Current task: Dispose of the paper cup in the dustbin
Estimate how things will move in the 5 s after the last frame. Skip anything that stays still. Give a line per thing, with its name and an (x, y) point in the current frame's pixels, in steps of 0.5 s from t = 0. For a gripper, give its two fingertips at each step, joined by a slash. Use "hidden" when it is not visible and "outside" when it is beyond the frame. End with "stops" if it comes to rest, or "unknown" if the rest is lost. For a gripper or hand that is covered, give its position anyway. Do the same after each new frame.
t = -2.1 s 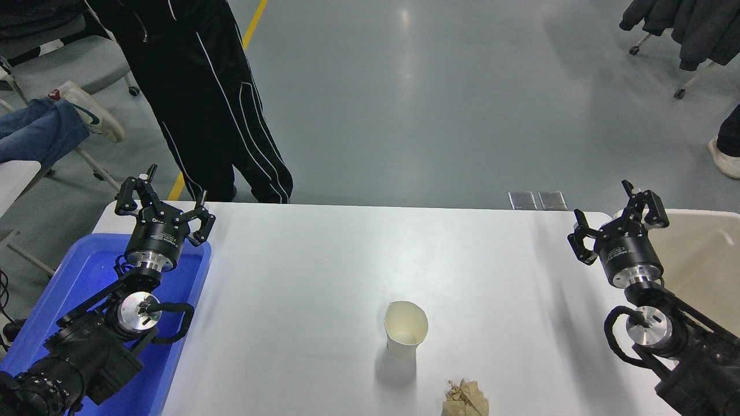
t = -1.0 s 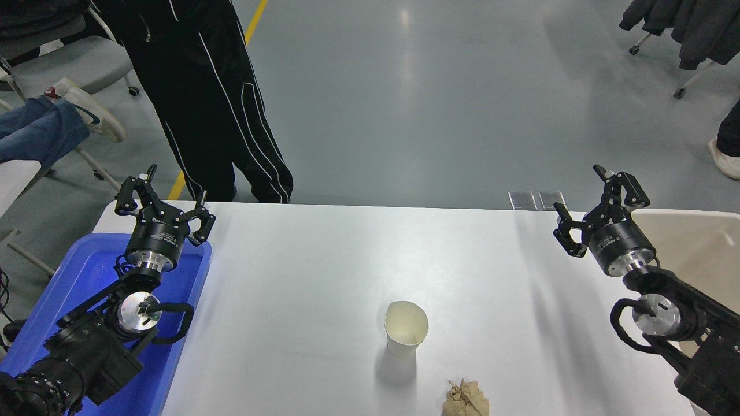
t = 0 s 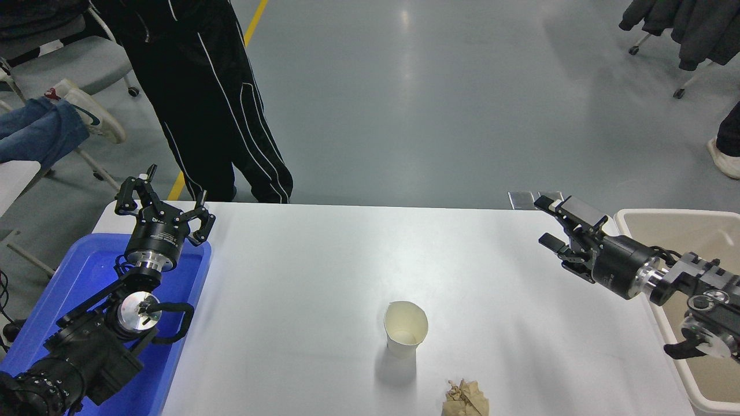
white paper cup: (406, 328) (406, 328) (406, 328) (406, 328) (406, 328) (406, 328) (406, 328) (404, 327) (407, 295) (412, 248) (422, 221)
robot's right gripper: (537, 197)/(539, 230) (495, 234)/(517, 248) (464, 260)/(494, 259) (419, 294)/(452, 271) (408, 327)/(437, 296) (396, 329)/(423, 300) (404, 316)/(409, 312) (406, 319)/(406, 319) (408, 292)/(408, 292) (417, 233)/(417, 233) (423, 208)/(423, 208)

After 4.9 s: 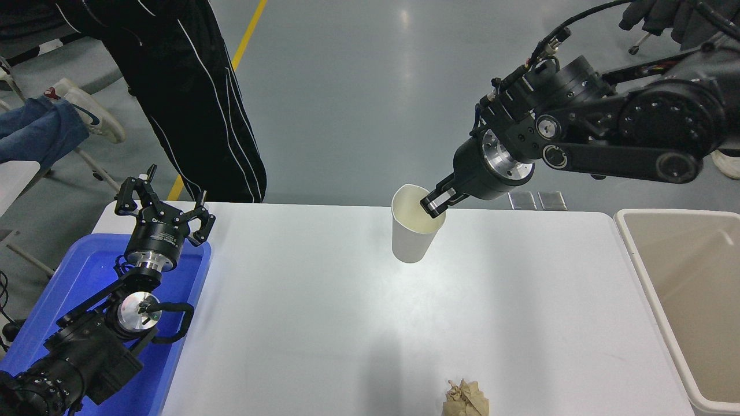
white paper cup: (416, 223) (447, 212) (557, 203) (647, 211) (712, 254) (736, 292) (735, 299) (722, 311) (683, 352) hidden hidden
robot's right gripper: (422, 208)/(422, 208) (464, 194)/(464, 194) (571, 185)/(571, 185) (677, 199)/(677, 199) outside outside outside outside outside outside outside

